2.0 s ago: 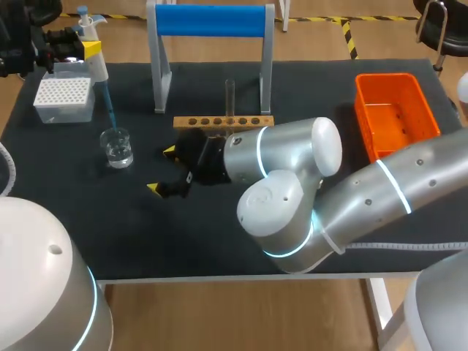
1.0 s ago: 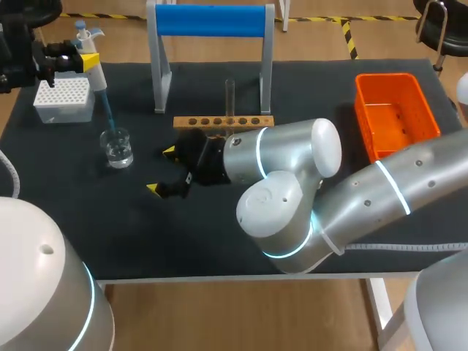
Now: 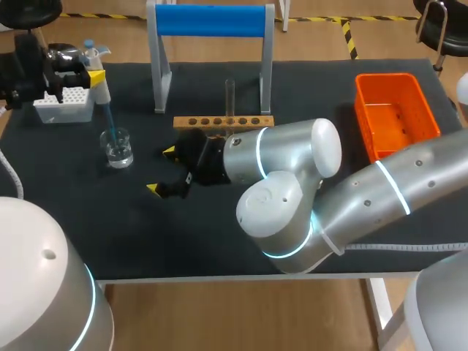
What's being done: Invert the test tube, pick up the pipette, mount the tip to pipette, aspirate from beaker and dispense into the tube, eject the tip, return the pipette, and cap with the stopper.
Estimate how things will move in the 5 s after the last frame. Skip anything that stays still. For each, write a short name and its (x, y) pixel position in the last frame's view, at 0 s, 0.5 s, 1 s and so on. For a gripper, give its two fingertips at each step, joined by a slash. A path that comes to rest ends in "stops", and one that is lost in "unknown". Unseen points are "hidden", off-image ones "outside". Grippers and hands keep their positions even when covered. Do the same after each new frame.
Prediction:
robot's right gripper: (148, 187)/(162, 157) (148, 187)/(162, 158) (148, 187)/(162, 158) (148, 187)/(162, 158) (148, 187)/(162, 158) (148, 187)/(162, 158) (145, 185)/(160, 154) (153, 161)/(167, 129) (170, 135)/(181, 100) (180, 98)/(187, 64) (167, 70)/(165, 40)

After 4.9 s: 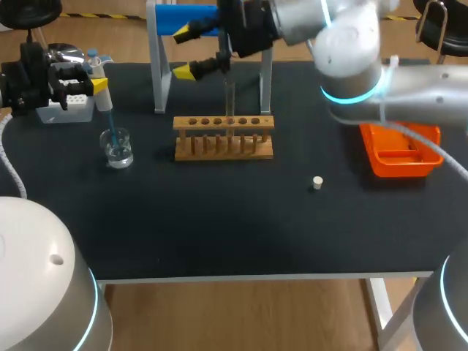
robot's right gripper: (172, 73)/(171, 43) (149, 65)/(140, 40) (151, 60)/(140, 44) (145, 51)/(144, 51) (123, 44)/(123, 44) (100, 35)/(100, 35) (87, 43)/(87, 43) (82, 47)/(82, 47) (79, 51)/(79, 51) (80, 53)/(80, 53) (82, 47)/(82, 47)

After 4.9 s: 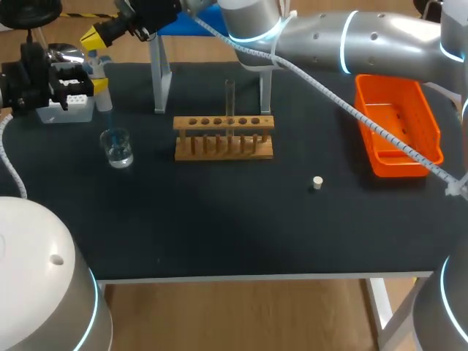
robot's right gripper: (81, 47)/(81, 47) (86, 49)/(86, 49) (86, 54)/(86, 54) (87, 58)/(87, 58) (88, 62)/(88, 62) (83, 53)/(83, 53) (106, 45)/(95, 29) (169, 54)/(153, 30) (222, 74)/(207, 49) (249, 98)/(238, 71) (252, 107)/(246, 81)

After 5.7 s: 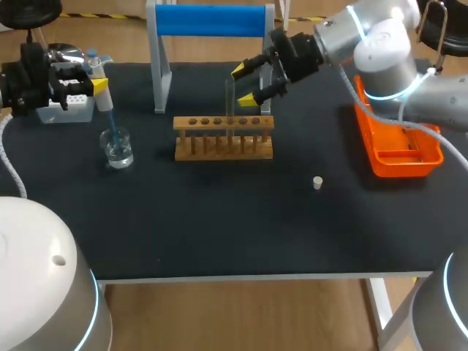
white pipette with blue tip: (102, 94) (102, 94) (102, 94) (102, 94) (102, 94) (102, 94) (102, 94) (102, 94) (102, 94) (99, 86) (102, 70)
robot's left gripper: (102, 73)/(107, 80) (102, 73)/(107, 80) (102, 73)/(107, 80) (102, 73)/(107, 80) (102, 73)/(107, 80) (102, 73)/(107, 80) (102, 73)/(107, 80) (102, 73)/(107, 80) (102, 73)/(107, 80) (96, 65)/(101, 72) (100, 51)/(105, 59)
robot's right gripper: (237, 103)/(231, 79) (227, 106)/(220, 84) (220, 108)/(214, 85) (217, 116)/(212, 93) (217, 121)/(212, 98) (216, 120)/(209, 97) (217, 118)/(211, 95) stops

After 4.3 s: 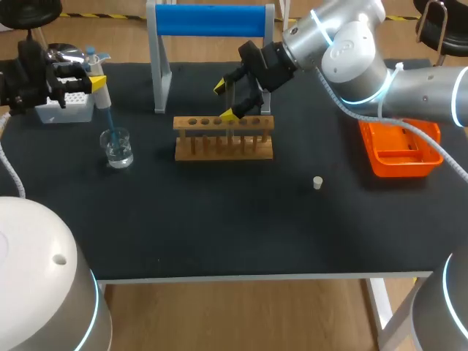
white pipette with blue tip: (100, 91) (97, 79) (110, 56) (155, 27) (195, 7) (223, 2) (231, 2) (232, 3) (233, 7) stops
robot's left gripper: (101, 71)/(105, 77) (97, 57)/(102, 65) (112, 31)/(117, 39) outside/(166, 2) outside outside outside outside outside stops

